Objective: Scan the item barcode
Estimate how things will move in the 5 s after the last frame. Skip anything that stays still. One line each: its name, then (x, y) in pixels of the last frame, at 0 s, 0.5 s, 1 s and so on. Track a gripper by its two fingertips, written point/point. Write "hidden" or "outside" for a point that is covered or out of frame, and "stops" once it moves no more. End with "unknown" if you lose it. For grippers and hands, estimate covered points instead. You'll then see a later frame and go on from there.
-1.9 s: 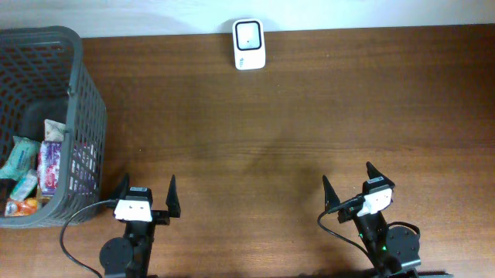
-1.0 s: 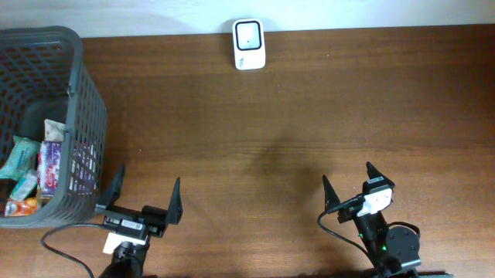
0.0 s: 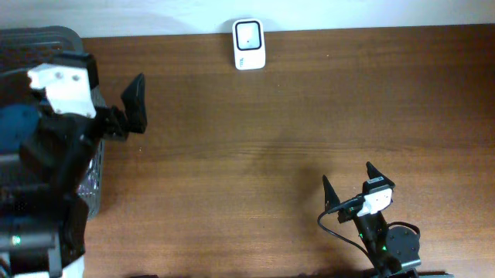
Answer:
purple and red packet: (62, 168) (62, 168) (62, 168) (62, 168) (35, 119) (32, 59) (98, 63) (193, 102) (268, 133) stops
robot's left gripper: (78, 68)/(139, 74) outside/(10, 37) outside/(16, 120) (38, 177)/(61, 167) (41, 153)/(41, 153) outside (176, 79)/(176, 79) (251, 124)/(260, 122) (204, 68)/(244, 63) outside (23, 152)/(67, 149)

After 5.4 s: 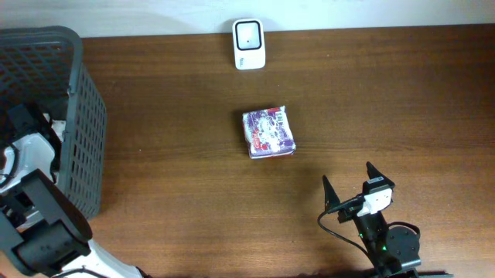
purple and red packet: (268, 133) (268, 133) (268, 133) (268, 133) (268, 133) (276, 135) (283, 135) stops
white tube with gold cap: (51, 161) (98, 137) (166, 105) (205, 107) (214, 133) (245, 145) stops
small green tissue pack: hidden hidden hidden (29, 186) (29, 186) (29, 186) (29, 186) hidden hidden hidden (41, 188)
robot's left gripper: (47, 163)/(56, 163) outside (129, 36)/(131, 36) (205, 107)/(207, 107) (213, 133)/(215, 133) (242, 142)/(248, 142) (208, 102)/(247, 101) (97, 40)/(148, 27) outside/(37, 105) (6, 141)/(41, 145) (17, 152)/(34, 154)

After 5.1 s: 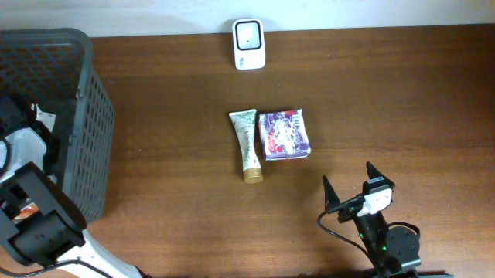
teal wipes pouch: hidden hidden (189, 66) (204, 89) (218, 111) (230, 130) stops
small green tissue pack: (41, 188) (41, 188) (41, 188) (41, 188) (41, 188) (41, 188) (41, 188) (41, 188) (43, 171) (52, 90) (131, 92)
robot's left gripper: (21, 153)/(31, 154) outside (186, 59)/(186, 59) (217, 126)/(217, 126) (225, 114)/(248, 112) (9, 12)/(73, 4) (9, 156)/(36, 123) (29, 197)/(46, 175) (26, 177)/(26, 177) (7, 74)/(7, 74) (174, 73)/(175, 73)

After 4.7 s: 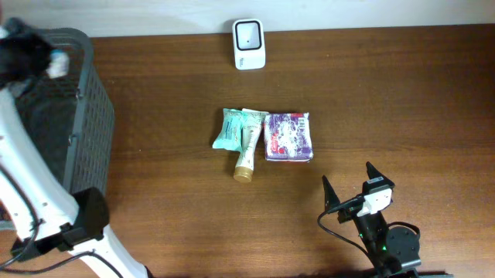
small green tissue pack: (56, 63) (169, 106) (202, 122) (205, 128) (207, 130) (207, 130) (207, 130) (207, 130) (207, 130) (207, 130) hidden
small orange tissue pack: hidden (29, 208) hidden hidden hidden hidden hidden (17, 202) hidden (195, 144) (217, 164)
robot's left gripper: (48, 52)/(48, 51) (199, 93)/(199, 93) (193, 119)/(211, 120) outside/(42, 68) (5, 183)/(32, 155) (18, 208)/(40, 185) (28, 213)/(34, 207) (7, 141)/(7, 141) (123, 58)/(123, 58) (202, 141)/(202, 141) (205, 157)/(229, 143)

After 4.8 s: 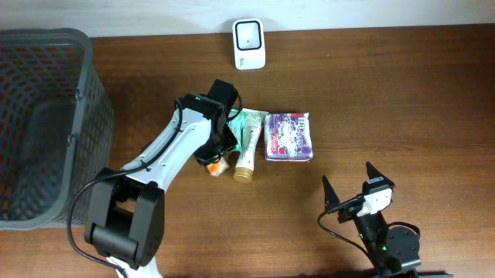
purple and red packet: (288, 137) (288, 137) (288, 137) (288, 137) (288, 137) (284, 136) (294, 135) (302, 134) (318, 135) (345, 137) (330, 135)
robot's left gripper: (209, 155)/(223, 147) (176, 91)/(221, 83) (85, 86)/(130, 65) (34, 84)/(77, 55) stops
robot's right gripper: (327, 177)/(365, 165) (327, 177)/(365, 165) (318, 184)/(352, 160) (342, 147)/(389, 128) (309, 135)/(338, 135) (299, 143)/(309, 144) (307, 137)/(307, 137) (319, 126)/(345, 127) (305, 143)/(305, 143) (364, 129)/(364, 129) (303, 135)/(332, 132)

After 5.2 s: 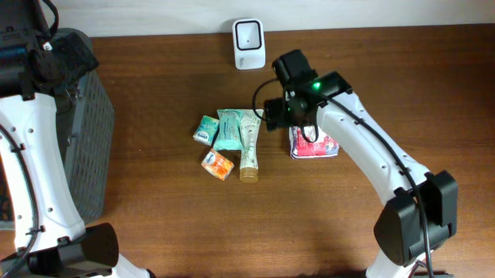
purple and red packet: (313, 133) (313, 133) (313, 133) (306, 131) (294, 127) (282, 121) (270, 93) (258, 52) (299, 27) (406, 38) (462, 93)
robot's right gripper: (272, 119)/(309, 115) (310, 105)/(347, 107) (332, 98)/(367, 107) (339, 109)/(371, 118) (321, 135)/(324, 136) (292, 124)/(292, 124) (274, 99)/(274, 99) (276, 33)/(276, 33) (264, 33)/(264, 33) (433, 63)/(433, 63) (460, 58)/(464, 88)

